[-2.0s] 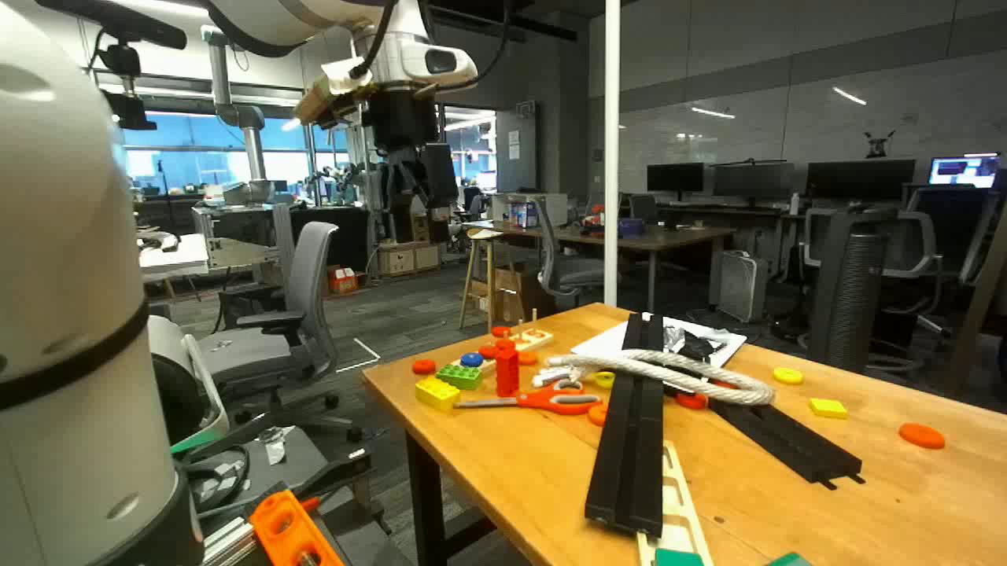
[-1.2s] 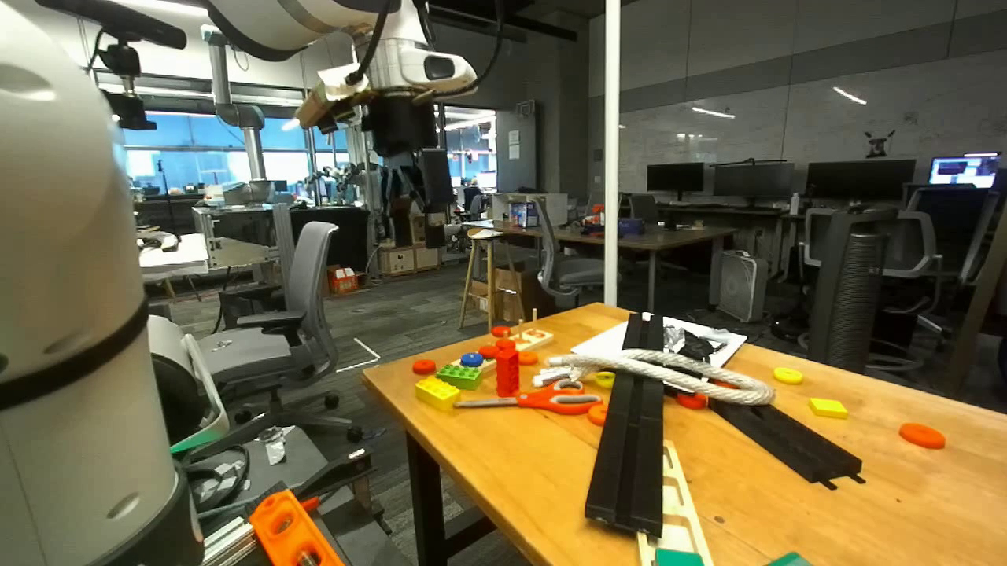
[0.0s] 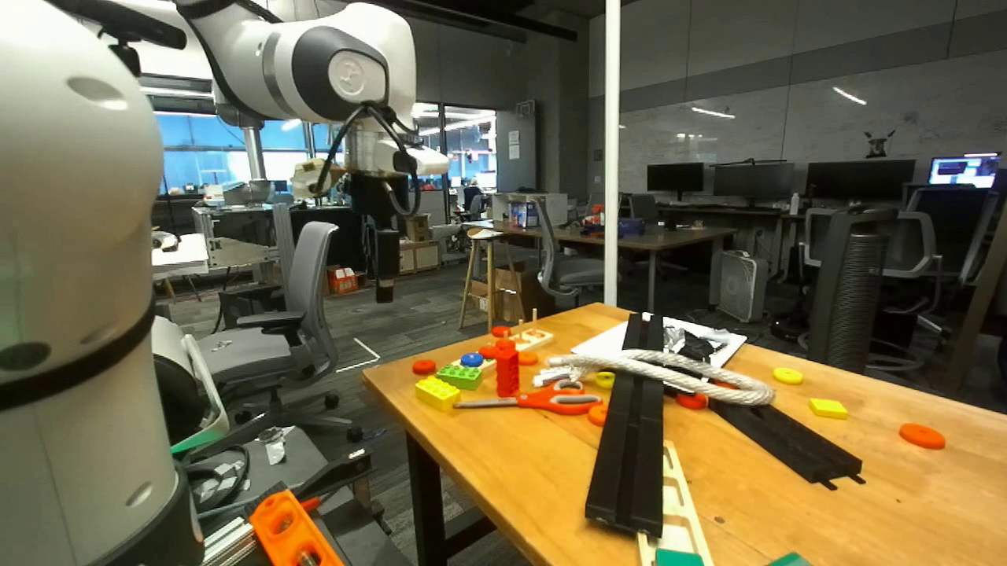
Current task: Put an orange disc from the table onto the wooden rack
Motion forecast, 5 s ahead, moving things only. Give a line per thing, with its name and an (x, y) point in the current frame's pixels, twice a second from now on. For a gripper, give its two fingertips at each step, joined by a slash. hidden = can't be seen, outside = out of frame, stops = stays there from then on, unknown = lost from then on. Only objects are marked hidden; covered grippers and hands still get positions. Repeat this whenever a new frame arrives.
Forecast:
gripper: (386, 300)/(375, 279) (393, 334)/(381, 310) (414, 339)/(402, 318) (435, 352)/(424, 334) (429, 362)/(421, 343) (427, 365)/(420, 345) (426, 368)/(420, 347) (426, 373)/(421, 351) (429, 372)/(423, 350) (429, 373)/(423, 350) (430, 370)/(426, 359)

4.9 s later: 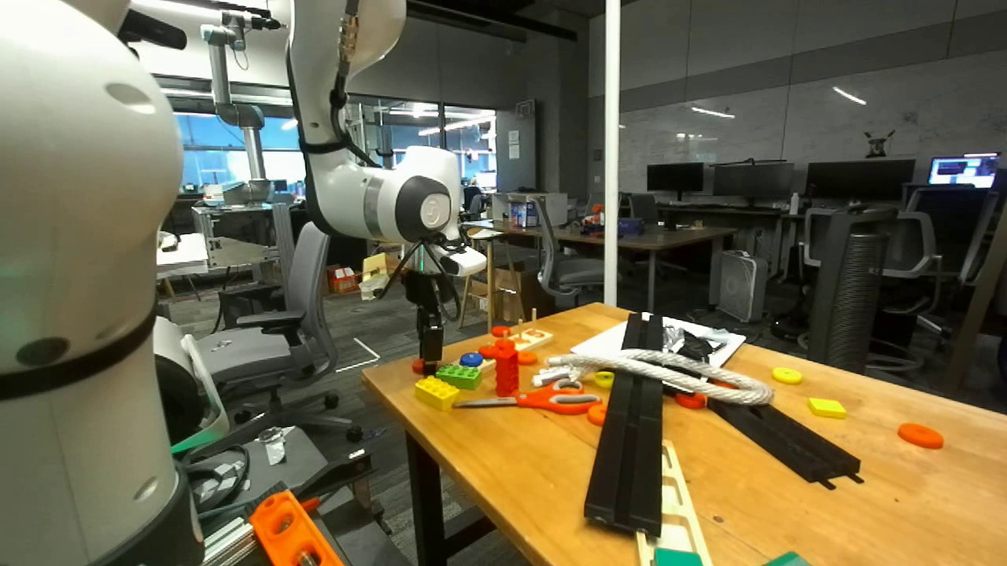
orange disc: (423, 368) (425, 364) (428, 352) (444, 341) (459, 330) (475, 319) (492, 320) (518, 325) (532, 324) stops
wooden peg rack: (502, 351) (502, 351) (502, 351) (502, 351) (502, 351) (502, 351) (503, 351) (511, 350) (524, 349) stops
blue disc: (470, 360) (470, 360) (470, 360) (470, 360) (470, 360) (470, 360) (471, 360) (479, 360) (491, 358) stops
gripper: (429, 373)/(425, 359) (430, 369)/(427, 358) (434, 357)/(430, 347) (447, 338)/(442, 330) (466, 319)/(459, 313) (485, 321)/(477, 315) (500, 320)/(491, 316) (532, 325)/(521, 322) (543, 324)/(531, 321) stops

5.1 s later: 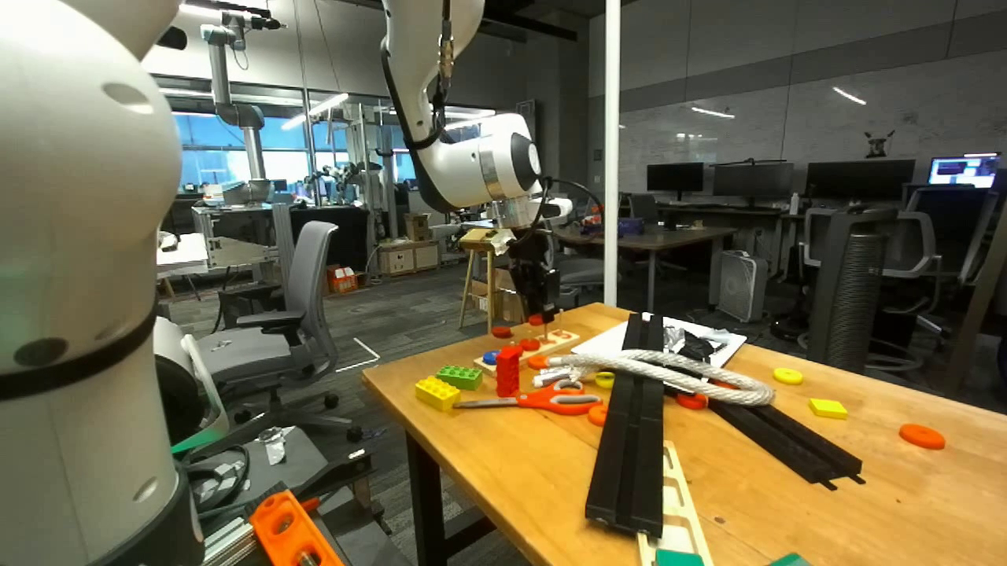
orange disc: (538, 319) (543, 318) (548, 318) (551, 316) (553, 316) (554, 316) (557, 319) (560, 330) (561, 337) stops
gripper: (549, 320)/(537, 317) (554, 320)/(543, 316) (558, 319)/(546, 315) (563, 320)/(551, 315) (564, 320)/(552, 315) (564, 319)/(552, 314) (568, 319)/(556, 314) (573, 335)/(561, 330) (571, 340)/(560, 334) (575, 341)/(554, 330) (557, 315)/(534, 303)

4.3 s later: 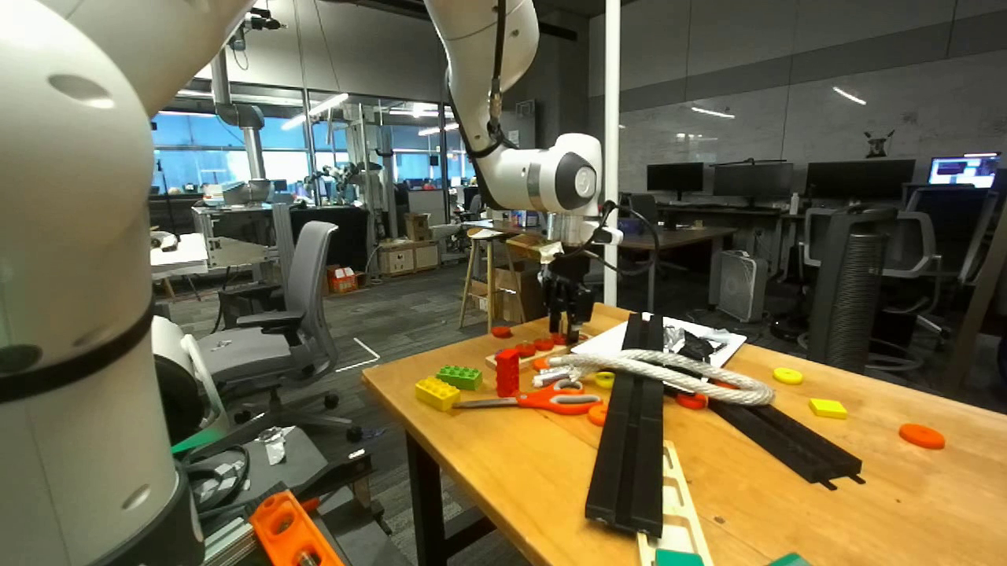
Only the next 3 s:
gripper: (573, 342)/(556, 333) (569, 330)/(545, 318) (531, 282)/(511, 274) (499, 260)/(487, 254) (490, 251)/(476, 249) (462, 172)/(430, 185) (421, 134)/(393, 161)

